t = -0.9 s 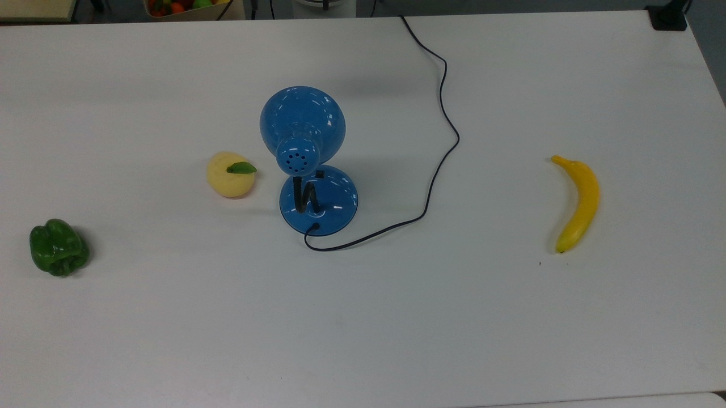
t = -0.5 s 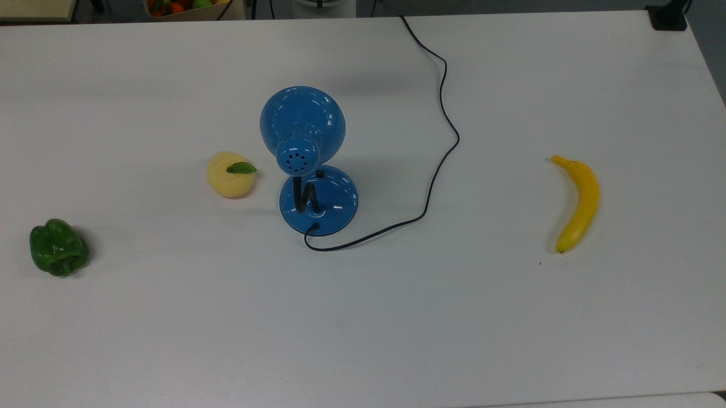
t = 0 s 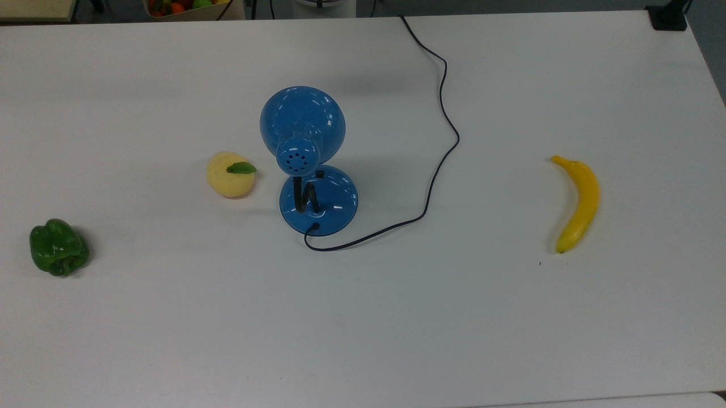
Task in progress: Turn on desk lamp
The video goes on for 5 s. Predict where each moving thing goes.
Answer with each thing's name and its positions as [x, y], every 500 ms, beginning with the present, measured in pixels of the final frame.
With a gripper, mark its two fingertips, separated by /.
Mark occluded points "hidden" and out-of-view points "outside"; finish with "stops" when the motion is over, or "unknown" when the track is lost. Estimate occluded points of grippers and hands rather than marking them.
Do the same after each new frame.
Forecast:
black robot gripper: [253, 8]/[320, 7] [253, 8]/[319, 7] [277, 22]/[295, 22] [291, 57]/[300, 57] [309, 116]/[314, 116] [318, 163]/[323, 163] [318, 174]/[322, 174] [319, 178]/[323, 178] stops

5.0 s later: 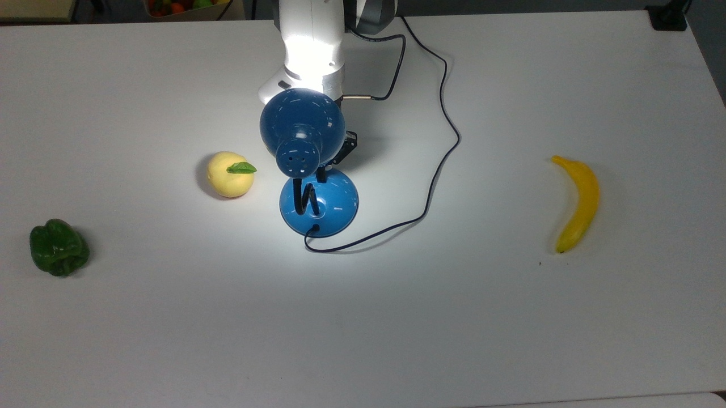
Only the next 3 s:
black robot gripper: [319, 181]/[324, 181] [315, 167]/[320, 167] [309, 128]/[313, 128] [298, 80]/[303, 80] [287, 45]/[297, 46] [271, 31]/[307, 32] [254, 25]/[322, 24]

